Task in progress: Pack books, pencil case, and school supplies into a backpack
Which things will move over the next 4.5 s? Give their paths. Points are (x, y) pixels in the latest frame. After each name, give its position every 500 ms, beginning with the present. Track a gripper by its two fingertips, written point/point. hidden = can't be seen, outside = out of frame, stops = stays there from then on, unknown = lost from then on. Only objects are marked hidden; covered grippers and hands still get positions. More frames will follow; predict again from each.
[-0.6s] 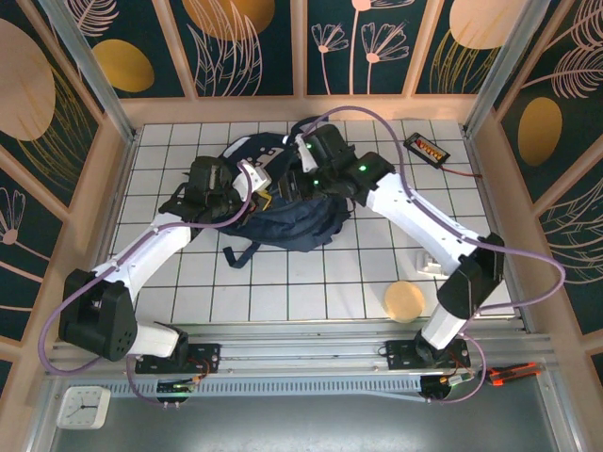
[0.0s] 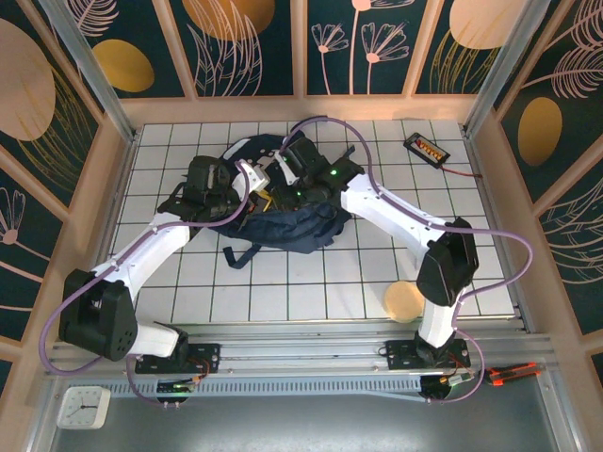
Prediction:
navy blue backpack: (272, 196) (274, 200) (276, 204) (273, 209) (251, 217) (237, 221) stops
robot's left gripper: (270, 196)/(271, 196) (270, 197)/(271, 197) (271, 208)/(271, 208) (264, 210)/(266, 214) (269, 191)/(283, 224) (258, 204)/(267, 220) (266, 217)/(267, 219) (258, 209)/(259, 211) (251, 183)/(275, 210) (156, 194)/(190, 183)
robot's right gripper: (279, 196)/(289, 191) (286, 193)/(286, 193) (329, 190)/(330, 190) (329, 187)/(329, 187) (284, 198)/(284, 198) (275, 211)/(275, 211) (290, 204)/(290, 204) (276, 187)/(276, 187) (335, 160)/(355, 153) (395, 191)/(420, 190)

